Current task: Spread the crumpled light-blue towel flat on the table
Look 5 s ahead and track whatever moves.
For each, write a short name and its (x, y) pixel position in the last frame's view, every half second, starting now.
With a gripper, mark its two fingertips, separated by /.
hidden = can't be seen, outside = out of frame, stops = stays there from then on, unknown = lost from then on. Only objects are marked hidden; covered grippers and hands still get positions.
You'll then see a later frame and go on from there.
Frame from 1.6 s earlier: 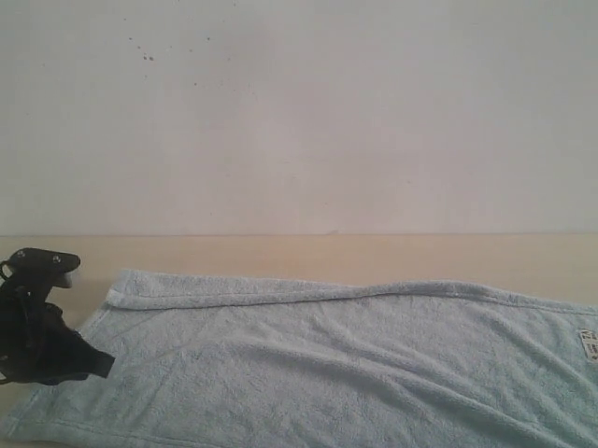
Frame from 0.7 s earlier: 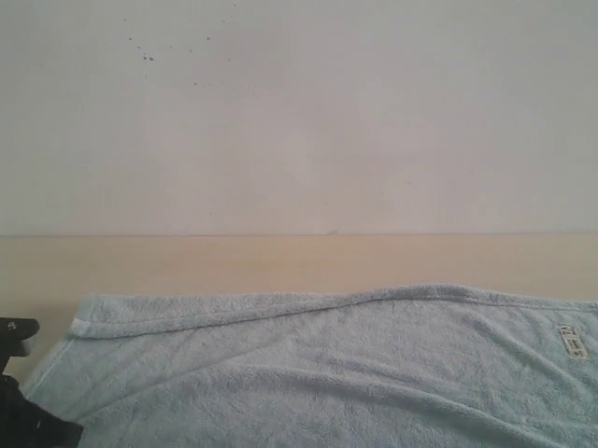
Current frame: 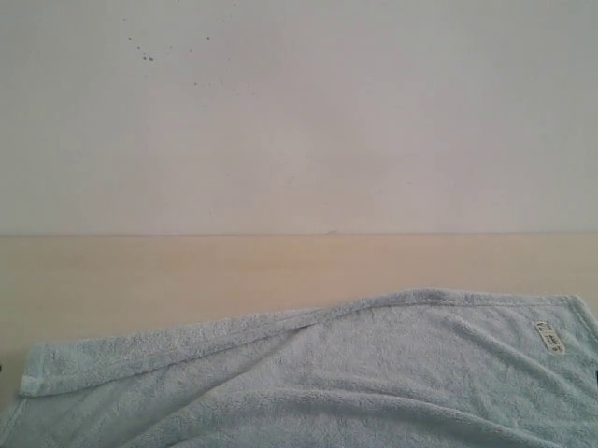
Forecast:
robot's left gripper: outside (32, 344)/(58, 348) (33, 356)/(70, 358) (13, 383)/(62, 380) (15, 390)/(63, 386) (27, 376)/(75, 371) (29, 381)/(76, 376) (27, 379)/(72, 378) (29, 367)/(73, 368) (14, 371)/(58, 373) (33, 383)/(76, 383)

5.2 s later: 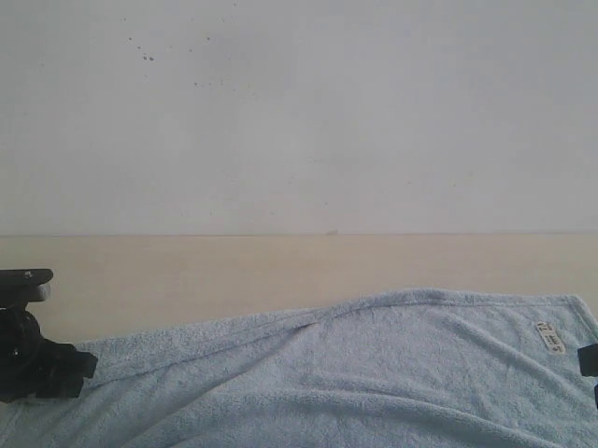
light-blue towel: (327, 384) (326, 384) (310, 378) stops
robot's left gripper: (39, 391)/(82, 391) (54, 390)/(66, 390) (53, 320)/(62, 320) (89, 271)/(100, 270) (75, 299)/(115, 286) (34, 309)/(78, 302) (40, 381)/(47, 380) outside outside outside outside

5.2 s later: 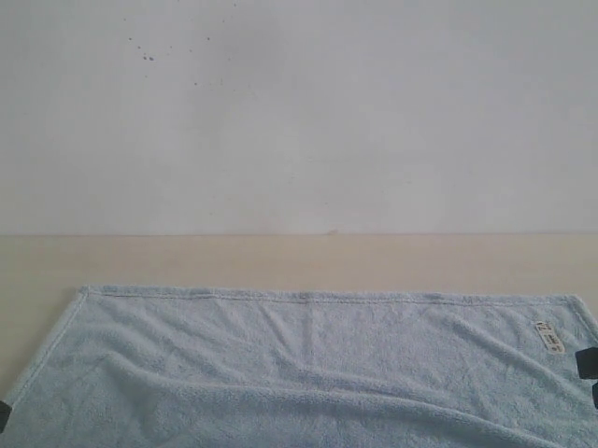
robot's left gripper: outside outside outside outside outside outside outside outside (2, 308)/(10, 308) outside outside
robot's right gripper: (596, 395)/outside (596, 395)/outside (596, 395)/outside outside outside outside outside outside outside outside outside

